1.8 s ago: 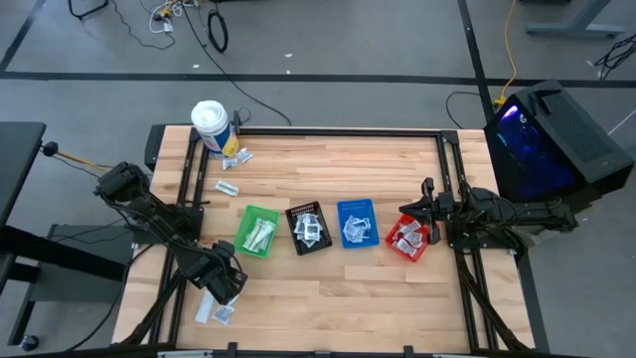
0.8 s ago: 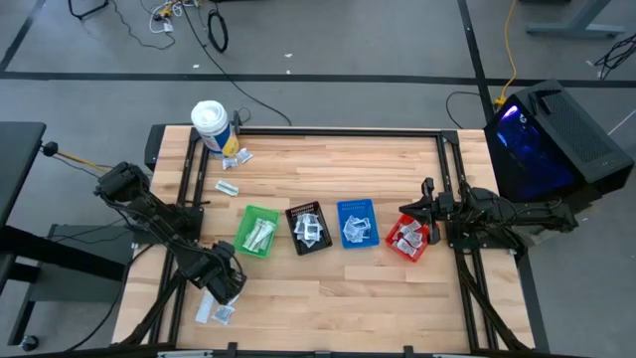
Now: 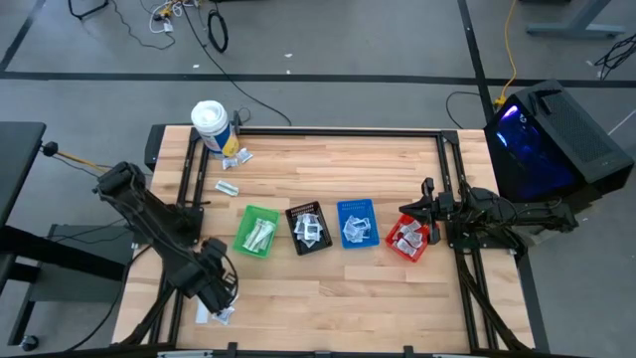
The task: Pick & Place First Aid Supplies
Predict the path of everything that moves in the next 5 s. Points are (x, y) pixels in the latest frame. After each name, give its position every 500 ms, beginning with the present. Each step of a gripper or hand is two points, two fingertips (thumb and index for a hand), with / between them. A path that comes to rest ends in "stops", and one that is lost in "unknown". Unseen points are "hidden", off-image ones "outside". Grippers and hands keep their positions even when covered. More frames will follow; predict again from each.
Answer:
robot's left gripper: (206, 268)/(213, 272) (230, 242)/(238, 247) (244, 221)/(252, 227) (242, 224)/(251, 231) (248, 220)/(257, 228) (241, 192)/(249, 199) (240, 182)/(240, 182) (234, 189)/(234, 190) (238, 199)/(238, 199) (243, 202)/(243, 202) (243, 204)/(244, 204)

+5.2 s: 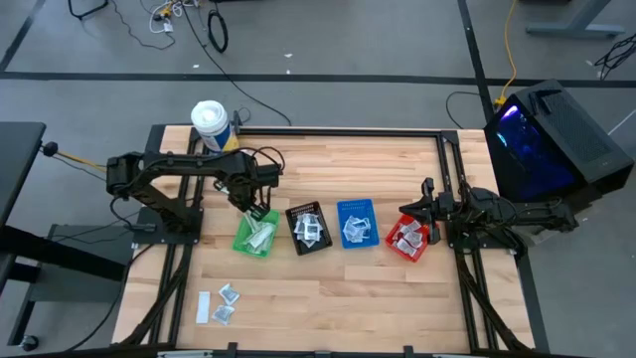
long white wrapped bandage: (251, 221) (252, 224) (253, 225) (254, 226) (255, 227) (255, 227) (256, 228) (257, 228) (259, 229) stops
robot's left gripper: (244, 208)/(244, 208) (245, 218)/(245, 218) (247, 225)/(247, 225) (238, 211)/(238, 211) (230, 212)/(230, 212) (236, 214)/(237, 214) (238, 219)/(238, 219) (243, 218)/(243, 218) (257, 221)/(257, 221) (266, 209)/(267, 210) (259, 194)/(260, 195)

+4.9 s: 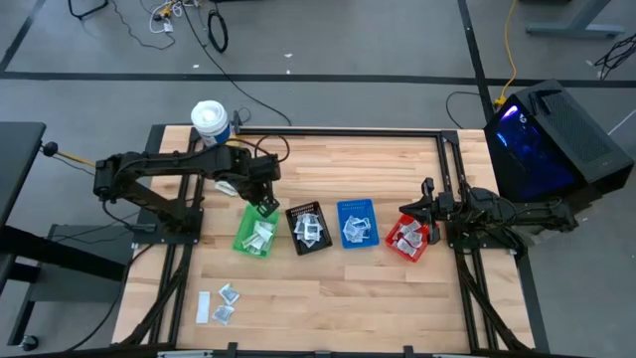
robot's left gripper: (263, 199)/(264, 200) (252, 177)/(257, 182) (247, 170)/(259, 181) (232, 186)/(248, 185) (229, 194)/(245, 191) (229, 192)/(243, 184) (224, 199)/(236, 188) (225, 195)/(235, 183) (226, 194)/(236, 183) (225, 201)/(236, 190) (227, 199)/(234, 192)

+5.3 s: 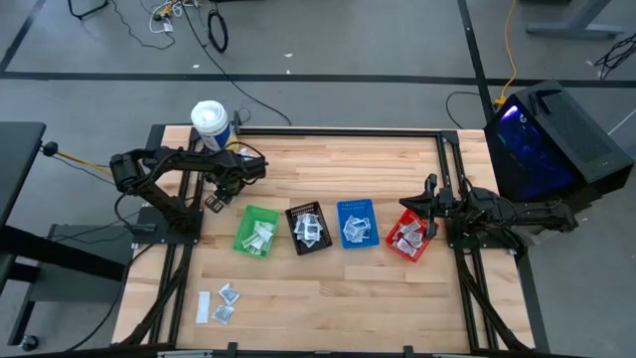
robot's left gripper: (228, 198)/(232, 194) (228, 195)/(233, 191) (238, 185)/(244, 183) (244, 194)/(250, 194) (248, 215)/(254, 217) (251, 225)/(256, 228) (252, 230)/(257, 233) (252, 229)/(258, 235) (245, 227)/(259, 241) (239, 190)/(252, 207) (241, 164)/(250, 179)

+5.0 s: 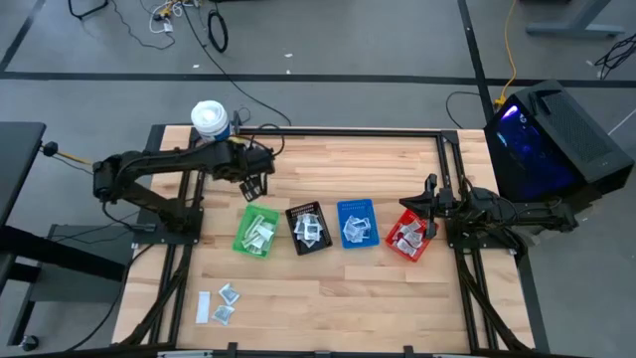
robot's left gripper: (241, 164)/(250, 179) (244, 159)/(246, 162) (245, 154)/(245, 155) (242, 152)/(242, 152) (247, 152)/(247, 153) (248, 145)/(248, 145) (248, 153)/(248, 153) stops

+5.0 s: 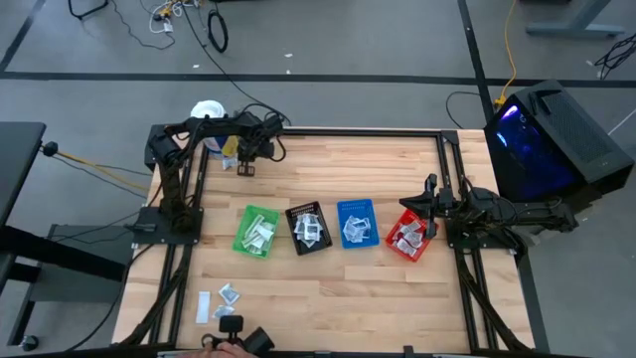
human hand: (208, 342)/(220, 345) (210, 342)/(223, 343) (218, 349)/(228, 348) (228, 356)/(234, 353) outside outside outside outside outside outside outside
robot's left gripper: (245, 158)/(245, 158) (246, 159)/(246, 159) (248, 164)/(248, 164) (260, 176)/(260, 176) (275, 175)/(275, 176) (276, 168)/(277, 170) (271, 167)/(278, 178) (265, 166)/(279, 179) (264, 170)/(278, 182) stops

